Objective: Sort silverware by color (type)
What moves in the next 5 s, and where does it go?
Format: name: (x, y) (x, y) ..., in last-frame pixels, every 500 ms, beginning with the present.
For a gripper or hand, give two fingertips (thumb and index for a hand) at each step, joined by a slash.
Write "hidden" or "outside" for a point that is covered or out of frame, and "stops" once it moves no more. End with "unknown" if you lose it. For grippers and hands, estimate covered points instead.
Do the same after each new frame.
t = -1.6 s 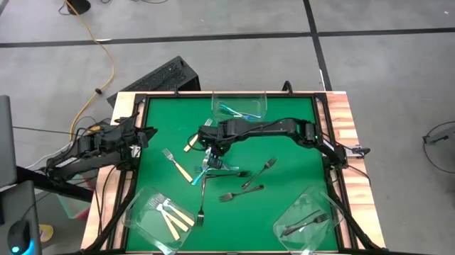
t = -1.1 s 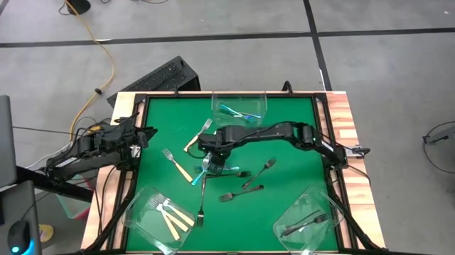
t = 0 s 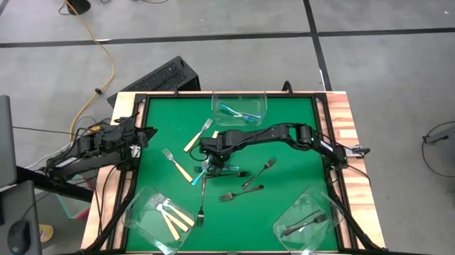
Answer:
fork with cream handle: (210, 149) (213, 149) (215, 148) (217, 147) stops
robot's right gripper: (216, 164)/(220, 158) (216, 161)/(220, 154) (220, 165)/(223, 160) (223, 162)/(223, 162) (221, 156)/(221, 156) (224, 161)/(225, 158) (225, 163)/(229, 155) (225, 163)/(227, 159) (226, 161)/(226, 160) (221, 157)/(221, 157) (218, 155)/(219, 154)

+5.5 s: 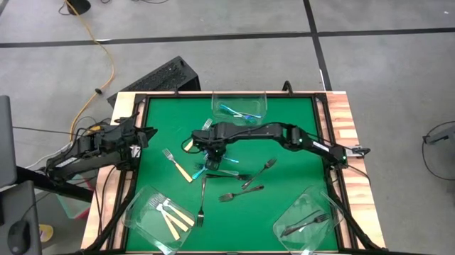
iridescent blue fork: (219, 157) (218, 157) (218, 155) (219, 149) (221, 134) (223, 119) (225, 108) (227, 105) (230, 101) (232, 99) (235, 101)
fork with cream handle: (220, 146) (220, 146) (220, 146) (221, 145) (224, 144) (227, 143) stops
robot's left gripper: (153, 129)/(157, 130) (153, 129)/(157, 130) (153, 129)/(157, 130) (153, 129)/(157, 130) (153, 128)/(156, 129) (152, 128)/(156, 129) (151, 126)/(155, 127) (150, 125)/(155, 126) (148, 122)/(152, 122) (145, 120)/(149, 119) (143, 119)/(148, 118)
robot's right gripper: (214, 160)/(216, 154) (215, 160)/(217, 155) (217, 157)/(217, 156) (216, 153)/(216, 153) (215, 146)/(215, 146) (213, 129)/(213, 129) (219, 98)/(219, 98) (230, 83)/(230, 83) (228, 91)/(228, 91) (233, 103)/(233, 103) (235, 102)/(235, 102)

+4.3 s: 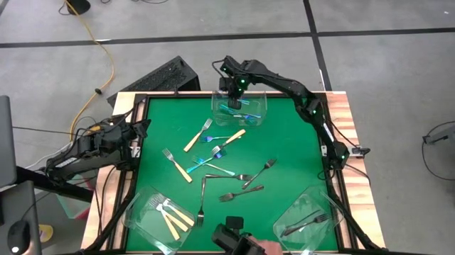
iridescent blue fork: (231, 98) (234, 100) (236, 102) (238, 103) (239, 105) (240, 107) stops
human hand: (256, 247)/(250, 237) (259, 245)/(252, 235) (261, 243)/(255, 233) (263, 242)/(257, 232) (264, 242)/(258, 232) (264, 242)/(259, 232) (265, 243)/(260, 234) (267, 247)/(261, 239) outside outside outside
robot's right gripper: (228, 99)/(228, 99) (236, 101)/(236, 101) (237, 105)/(237, 105) (238, 104)/(238, 104) (239, 108)/(239, 107) (238, 108)/(239, 106) (239, 110)/(240, 107) (235, 102)/(236, 99) (240, 88)/(241, 84) (256, 104)/(258, 100) (245, 139)/(244, 134)

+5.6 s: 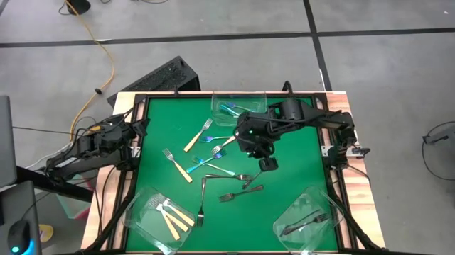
robot's right gripper: (250, 158)/(248, 153) (269, 157)/(266, 152) (270, 163)/(268, 158) (272, 171)/(269, 166) (269, 173)/(266, 169) (269, 172)/(267, 168) (288, 167)/(287, 164) (276, 166)/(274, 161) (272, 174)/(266, 165) (265, 176)/(259, 169) (263, 174)/(260, 169)

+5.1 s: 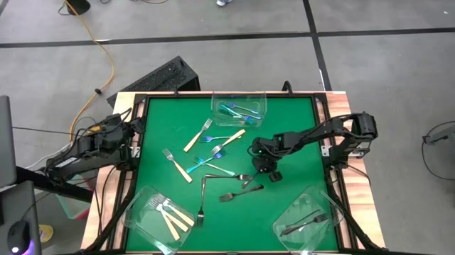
black fork: (257, 173) (257, 170) (260, 164) (263, 158) (270, 162) (281, 180) (293, 201) (303, 214) (307, 218) (305, 221) (304, 223)
robot's right gripper: (263, 171)/(261, 168) (262, 170)/(262, 170) (265, 167)/(265, 167) (264, 160)/(264, 160) (271, 163)/(271, 163) (284, 182)/(284, 181) (297, 203)/(297, 203) (311, 214)/(311, 214) (318, 216)/(318, 215) (313, 221)/(313, 221) (313, 223)/(313, 222)

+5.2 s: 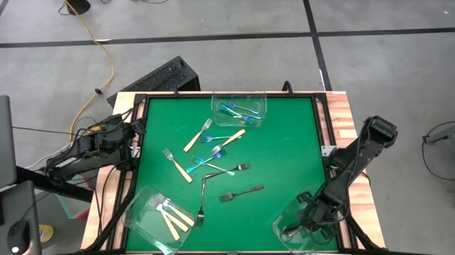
robot's right gripper: (313, 224)/(312, 224) (311, 226)/(310, 225) (310, 226)/(309, 223) (305, 222)/(303, 218) (300, 208)/(299, 205) (270, 175)/(270, 172) (244, 154)/(244, 150) (227, 151)/(226, 141) (234, 152)/(231, 144) (232, 148)/(229, 140) (228, 145)/(226, 137)

